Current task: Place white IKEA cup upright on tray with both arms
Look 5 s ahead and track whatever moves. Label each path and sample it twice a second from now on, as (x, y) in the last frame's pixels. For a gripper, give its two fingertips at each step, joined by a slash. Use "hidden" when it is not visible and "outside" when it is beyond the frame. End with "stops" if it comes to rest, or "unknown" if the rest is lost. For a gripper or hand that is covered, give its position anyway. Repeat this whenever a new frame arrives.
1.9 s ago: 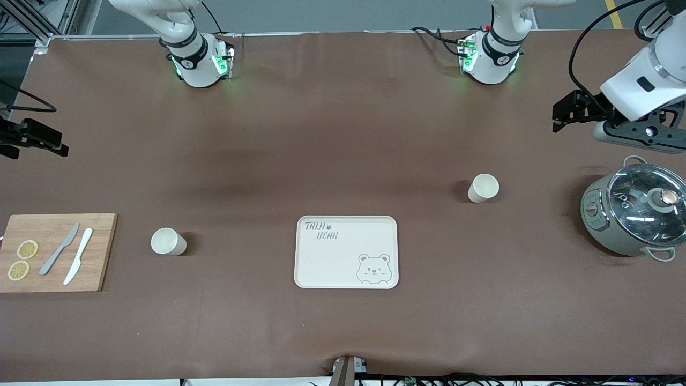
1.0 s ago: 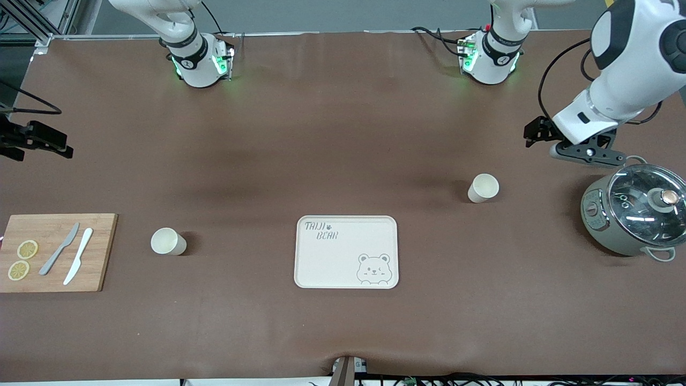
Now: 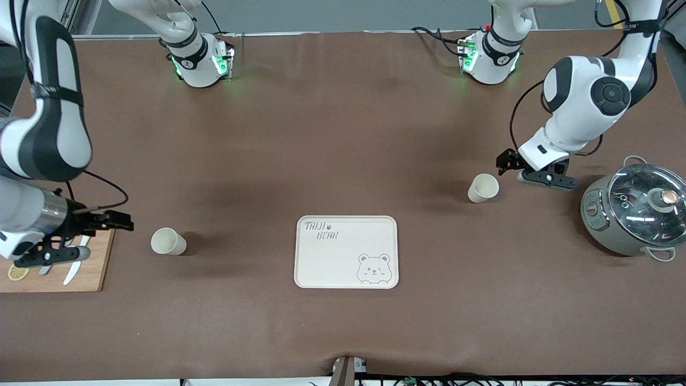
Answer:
white cup: (483, 188) (483, 188) (483, 188) (483, 188) (483, 188) (483, 188) (474, 194) (443, 207) (404, 220) (384, 230) (376, 234)
robot's left gripper: (501, 173)/(532, 180) (490, 184)/(520, 190) (485, 190)/(514, 196) (482, 188)/(511, 194) (481, 187)/(508, 193) (489, 191)/(497, 192) (487, 199)/(488, 199) (458, 205)/(460, 205) (413, 220)/(414, 220) (385, 229)/(386, 229) (385, 236)/(386, 236)
robot's right gripper: (97, 234)/(132, 228) (111, 247)/(143, 239) (115, 252)/(145, 243) (123, 253)/(153, 244) (131, 250)/(160, 241) (135, 249)/(163, 240) (140, 249)/(168, 240) (142, 249)/(169, 240) (148, 248)/(167, 242) (155, 247)/(164, 244) (160, 246)/(161, 245)

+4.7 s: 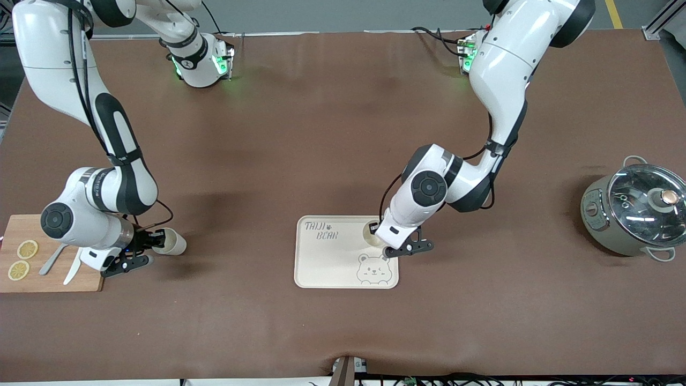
white cup: (168, 241) (169, 241) (174, 240) (214, 236) (267, 234) (294, 239) (303, 247) (310, 250) (316, 250) stops
robot's left gripper: (384, 234)/(385, 233) (384, 236)/(385, 236) (386, 238)/(387, 238) (385, 240)/(386, 240) (376, 242)/(394, 239) (375, 235)/(405, 228) (423, 230)/(457, 223) (494, 226)/(532, 221) (527, 207)/(567, 203) (540, 176)/(582, 174) (570, 148)/(616, 148)
robot's right gripper: (157, 246)/(162, 245) (161, 246)/(162, 245) (166, 245)/(167, 245) (204, 238)/(205, 238) (267, 225)/(268, 225) (291, 243)/(292, 243) (298, 249)/(299, 249) (304, 250)/(305, 250) (310, 249)/(311, 249) stops

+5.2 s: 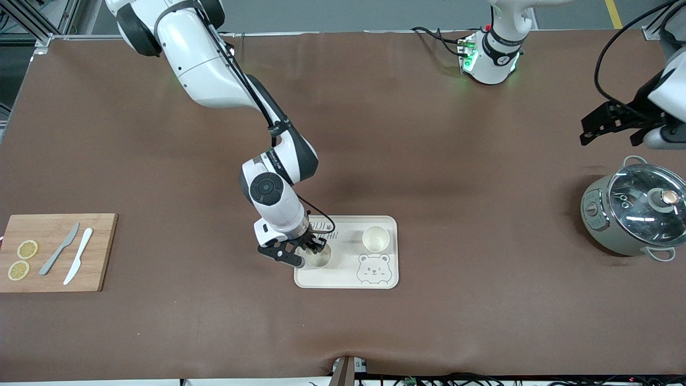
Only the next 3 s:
robot's left gripper: (583, 142)/(629, 143) (604, 133)/(652, 133) (581, 145)/(627, 148) (578, 145)/(625, 150) (579, 138)/(626, 147) (575, 138)/(621, 146) (575, 135)/(621, 144)
robot's right gripper: (307, 248)/(316, 251) (297, 244)/(324, 253) (293, 239)/(320, 248) (268, 194)/(300, 207) (171, 122)/(211, 130) (53, 92)/(97, 93) (58, 134)/(98, 132)

